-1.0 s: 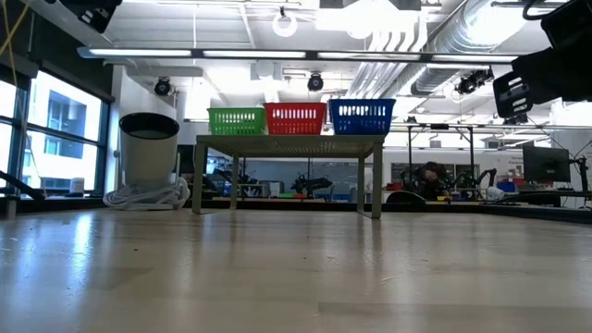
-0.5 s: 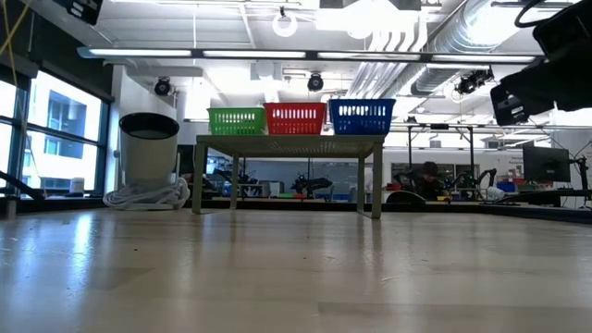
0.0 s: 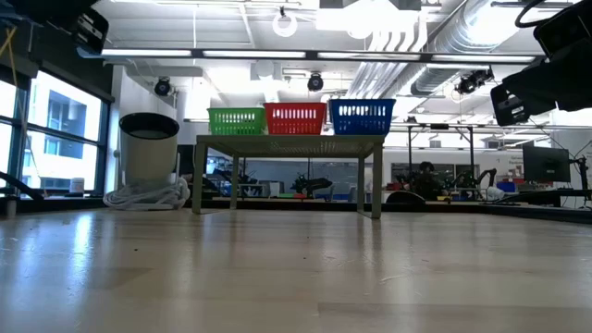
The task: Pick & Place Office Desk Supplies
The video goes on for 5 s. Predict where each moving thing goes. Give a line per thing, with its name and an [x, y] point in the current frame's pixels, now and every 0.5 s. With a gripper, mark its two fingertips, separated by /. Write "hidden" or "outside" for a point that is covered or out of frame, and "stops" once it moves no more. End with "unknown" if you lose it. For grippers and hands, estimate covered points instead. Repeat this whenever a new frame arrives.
robot's left gripper: outside [65, 5]/[65, 4] outside [91, 19]/[91, 19] [121, 46]/[121, 46] [126, 53]/[126, 53] stops
robot's right gripper: [503, 88]/[503, 89] [503, 89]/[503, 89] [503, 90]/[503, 90] [503, 90]/[503, 90] [503, 90]/[503, 90] [501, 90]/[500, 90] [496, 90]/[496, 90] [479, 97]/[479, 97] [460, 107]/[460, 107] stops

